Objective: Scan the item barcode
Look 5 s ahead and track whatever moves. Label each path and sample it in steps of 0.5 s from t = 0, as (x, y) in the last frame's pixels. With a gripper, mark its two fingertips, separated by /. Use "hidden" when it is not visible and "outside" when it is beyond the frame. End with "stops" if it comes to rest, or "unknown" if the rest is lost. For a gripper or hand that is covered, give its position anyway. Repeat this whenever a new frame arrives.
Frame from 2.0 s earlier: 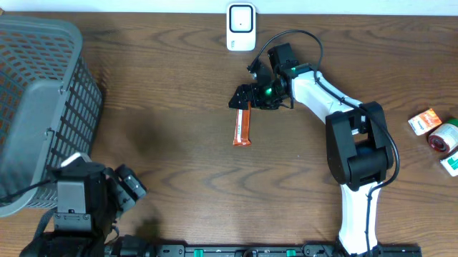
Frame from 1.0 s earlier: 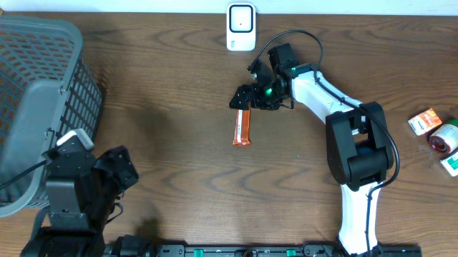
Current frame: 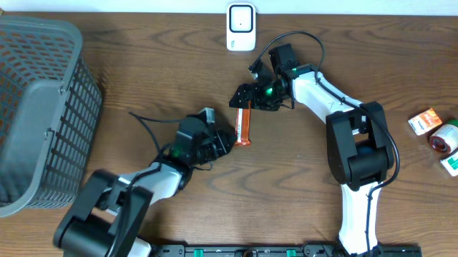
orange snack bar: (243, 122) (238, 122) (234, 125) (233, 127) (232, 129) stops
robot's left gripper: (236, 137)/(237, 137) (239, 142)/(240, 141) (231, 146)/(232, 146) (211, 135)/(212, 134) (210, 128)/(211, 128) (221, 125)/(222, 124) (226, 129)/(227, 129) (225, 141)/(226, 140) (229, 148)/(229, 147) (229, 149)/(230, 148) (234, 144)/(235, 143)
robot's right gripper: (231, 106)/(251, 109) (226, 113)/(237, 117) (223, 116)/(237, 123) (238, 122)/(244, 128) (239, 130)/(244, 133) (236, 129)/(244, 135) (228, 117)/(244, 134) (230, 118)/(243, 132) (229, 116)/(242, 129) stops

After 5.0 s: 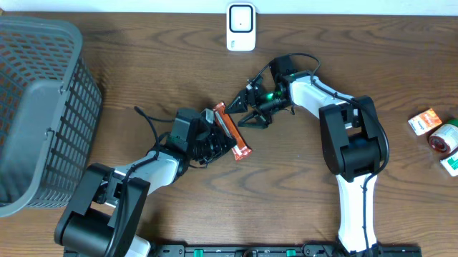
robot's left gripper: (234, 144)/(235, 143) (232, 146)/(233, 145) (236, 143)/(237, 143) (240, 148)/(241, 148) (220, 147)/(221, 146) (209, 139)/(210, 139) (213, 132)/(214, 132) (214, 131)/(214, 130) (215, 133)/(216, 133) (213, 137)/(214, 137) (211, 138)/(211, 138)
robot's right gripper: (227, 114)/(240, 126) (227, 113)/(240, 126) (227, 113)/(240, 126) (224, 113)/(240, 125) (237, 112)/(250, 123) (234, 129)/(245, 137) (230, 135)/(241, 141) (221, 139)/(234, 146) (216, 134)/(230, 145) (218, 132)/(231, 142) (224, 129)/(232, 136)

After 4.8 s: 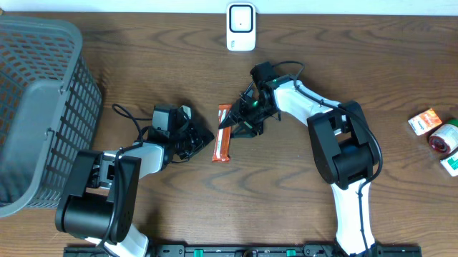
orange snack bar: (223, 133) (223, 132) (222, 132) (227, 131) (240, 125) (252, 119) (254, 118) (256, 113) (253, 101) (262, 63) (261, 33)
robot's left gripper: (211, 138)/(211, 137) (211, 138)/(211, 138) (211, 138)/(211, 138) (206, 143)/(211, 140) (204, 143)/(219, 131) (204, 143)/(219, 131) (170, 146)/(194, 137) (113, 168)/(146, 163) (106, 173)/(140, 166) stops
robot's right gripper: (223, 130)/(233, 137) (226, 130)/(231, 134) (227, 131)/(229, 132) (234, 130)/(236, 131) (254, 130)/(256, 131) (253, 115)/(255, 115) (256, 113)/(258, 113) (256, 109)/(257, 110) (252, 102)/(253, 102) (269, 51)/(271, 50) (266, 32)/(269, 31)

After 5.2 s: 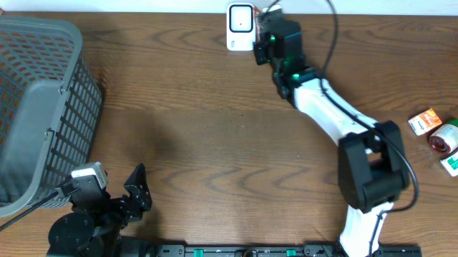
orange snack bar: (260, 23) (246, 21) (243, 20) (308, 30) hidden (414, 117) (419, 143) stops
white and green box: (455, 163) (455, 163) (455, 163) (455, 163) (455, 163) (455, 163) hidden (457, 172) stops
robot's left gripper: (106, 173)/(140, 167) (106, 173)/(140, 167) (106, 173)/(140, 167) (106, 173)/(140, 167) (108, 181)/(141, 173) (108, 182)/(142, 175) (108, 182)/(142, 175) (108, 182)/(142, 175) (93, 154)/(128, 147) (4, 152)/(57, 131) outside/(42, 162)
robot's right gripper: (260, 28)/(262, 27) (245, 8)/(247, 7) (235, 17)/(237, 15) (275, 12)/(277, 10) (380, 57)/(383, 57) (418, 103)/(421, 104) (418, 113)/(443, 137) outside outside (443, 53)/outside (423, 132)/outside

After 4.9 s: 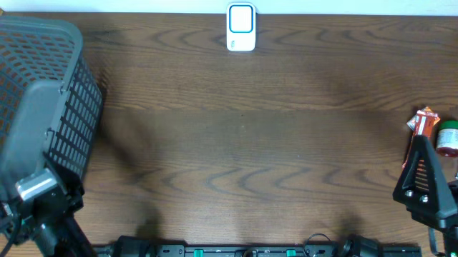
robot's left gripper: outside/(44, 156) outside/(36, 189) outside/(22, 206) outside/(16, 215) outside/(20, 212) outside/(21, 211) outside/(29, 205) (29, 216)/(53, 189) (58, 198)/(81, 177) (92, 156)/(111, 140) (94, 161)/(114, 143)
robot's right gripper: (425, 132)/outside (419, 176)/outside outside outside (449, 196)/outside (393, 131)/(415, 137) (366, 139)/(385, 157) (362, 141)/(382, 159) stops

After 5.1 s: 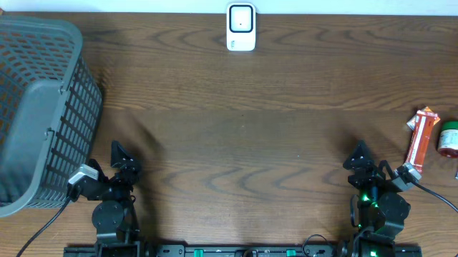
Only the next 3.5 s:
robot's right gripper: (361, 141)/(382, 159) (361, 141)/(382, 159) (344, 140)/(371, 149) (334, 143)/(371, 146) stops

